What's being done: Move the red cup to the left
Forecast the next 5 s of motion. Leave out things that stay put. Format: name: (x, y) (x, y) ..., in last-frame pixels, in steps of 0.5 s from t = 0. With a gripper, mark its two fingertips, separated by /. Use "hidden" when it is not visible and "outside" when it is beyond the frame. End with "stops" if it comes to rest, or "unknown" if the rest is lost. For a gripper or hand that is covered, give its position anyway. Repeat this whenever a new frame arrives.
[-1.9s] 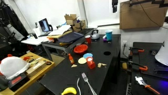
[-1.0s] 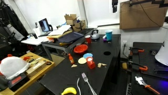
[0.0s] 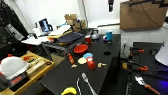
gripper: (110, 12)/(111, 11) (103, 13)/(104, 13) (97, 17)/(98, 17) (92, 20)/(92, 20) (89, 24)/(90, 25) (89, 26)/(89, 27) (87, 30)/(88, 31) (87, 34)/(88, 35) (87, 37)/(88, 39) (87, 37)/(87, 38) (87, 37)/(87, 38)

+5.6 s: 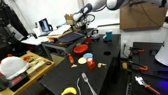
red plastic cup: (88, 40) (87, 36) (86, 32) (82, 29) (80, 29) (80, 30) (80, 33) (77, 38) (76, 44) (75, 49) (74, 54)
gripper: (87, 38)/(87, 38) (87, 33)/(87, 33) (85, 29)/(85, 29) (81, 25)/(81, 25) (79, 25)/(79, 25) (79, 25)/(79, 25) (78, 28)/(78, 28) (76, 33)/(76, 33) (74, 38)/(74, 38) (73, 44)/(74, 44) (73, 50)/(73, 50)

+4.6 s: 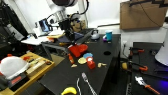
red plastic cup: (75, 50) (73, 56) (73, 61) (68, 64) (63, 65) (63, 68) stops
gripper: (73, 45)/(74, 45) (72, 51)/(73, 51) (72, 57)/(72, 57) (69, 62)/(70, 62) (63, 62)/(63, 62) (62, 65)/(62, 66) (62, 66)/(62, 66) (62, 64)/(63, 67) (61, 61)/(64, 67) (59, 53)/(62, 58) (58, 42)/(60, 47)

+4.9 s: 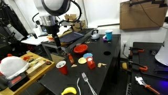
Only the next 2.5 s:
gripper: (57, 45)/(60, 50) (61, 35)/(63, 39) (67, 26)/(68, 29) (71, 19)/(71, 22) (75, 13)/(73, 16) (78, 9)/(76, 12)

